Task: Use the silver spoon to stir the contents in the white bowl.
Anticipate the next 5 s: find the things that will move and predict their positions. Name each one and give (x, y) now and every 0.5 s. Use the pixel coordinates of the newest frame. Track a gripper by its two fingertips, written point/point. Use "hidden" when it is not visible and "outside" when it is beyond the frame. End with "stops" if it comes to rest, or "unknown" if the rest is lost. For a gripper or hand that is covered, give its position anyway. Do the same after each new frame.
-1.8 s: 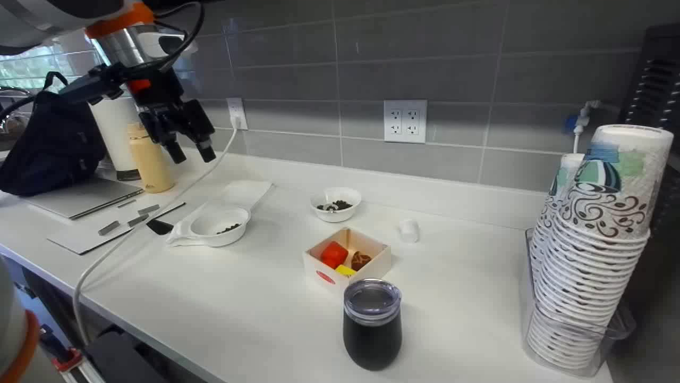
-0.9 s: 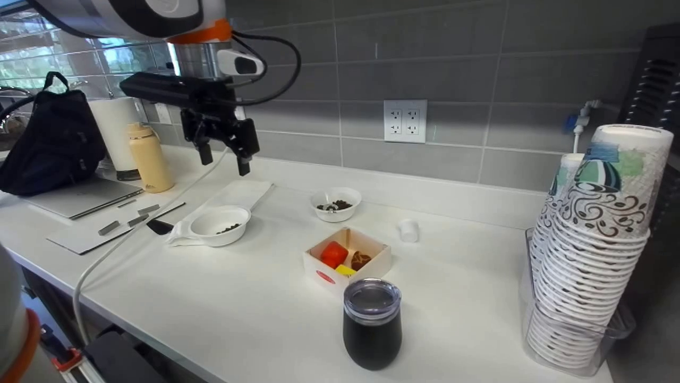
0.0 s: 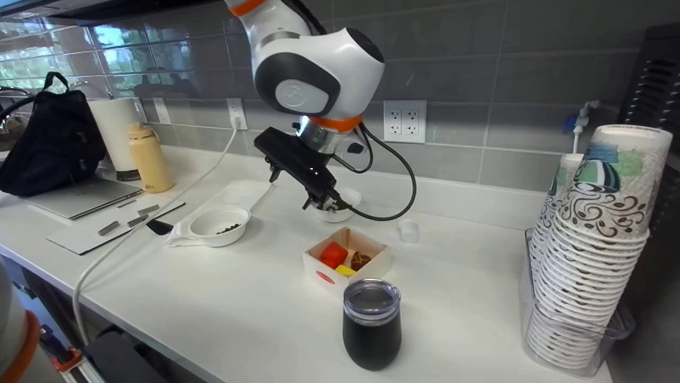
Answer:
silver spoon: (326, 207) (326, 207) (326, 207) (326, 207) (326, 207) (326, 207) (326, 207) (327, 207) (322, 199) (318, 196) (327, 199)
gripper: (303, 207)/(273, 183) (332, 211)/(304, 189) (349, 211)/(322, 190) (334, 223)/(310, 198) (326, 225)/(305, 198) (325, 225)/(309, 203) (322, 218)/(317, 212) (321, 215)/(320, 213) (316, 204)/(315, 203) (309, 196)/(308, 195) (317, 200)/(316, 200)

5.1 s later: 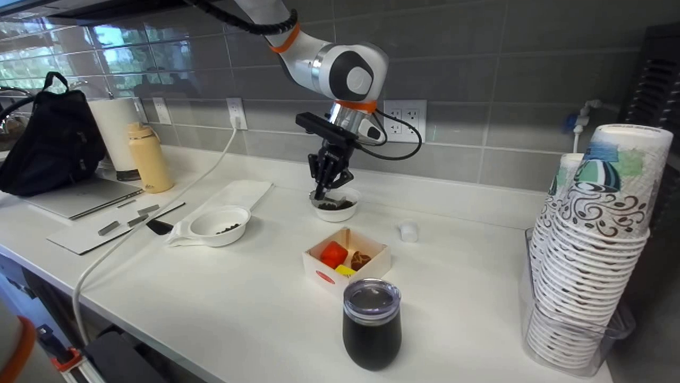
silver spoon: (328, 199) (342, 196) (336, 201) (322, 200) (330, 202) (337, 203) (324, 202) (314, 200) (321, 199) (330, 196) (322, 201)
gripper: (319, 200)/(318, 199) (333, 196)/(332, 195) (326, 202)/(325, 202) (313, 200)/(312, 200) (322, 202)/(321, 202) (336, 206)/(334, 206) (319, 207)/(317, 206) (305, 202)/(304, 202) (315, 204)/(314, 204) (323, 196)/(322, 196) (317, 207)/(315, 207)

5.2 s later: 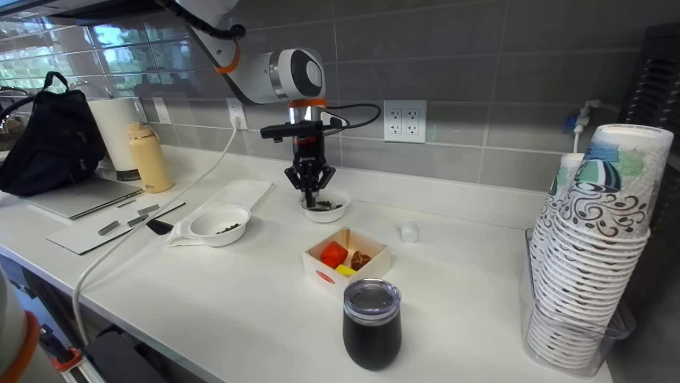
silver spoon: (317, 204) (317, 201) (317, 197) (330, 198) (320, 201) (302, 203) (286, 203) (285, 201) (286, 204) stops
white bowl with dark contents: (324, 205) (321, 205) (319, 205) (323, 203) (319, 204) (305, 205) (290, 206) stops
gripper: (313, 207)/(311, 207) (300, 202)/(298, 202) (312, 199)/(311, 199) (328, 199)/(326, 200) (320, 205)/(318, 205) (300, 208)/(299, 208) (284, 207)/(282, 207) (282, 206)/(281, 206) (285, 209)/(283, 209) (286, 210)/(285, 210) (286, 214)/(285, 214)

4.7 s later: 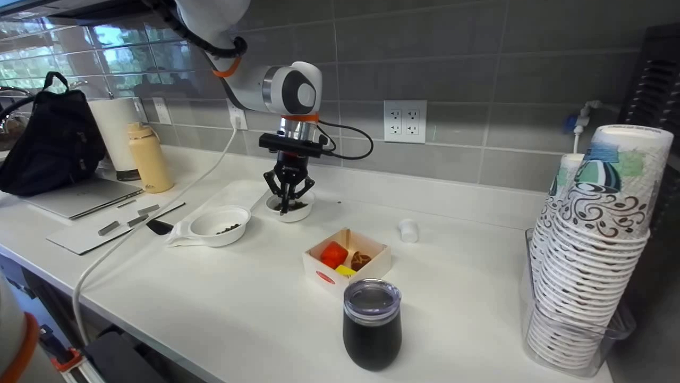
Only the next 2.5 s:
gripper: (286, 212)/(285, 212) (289, 216)/(281, 214) (301, 212)/(275, 207) (305, 201)/(272, 195) (295, 198)/(260, 191) (280, 200)/(245, 192)

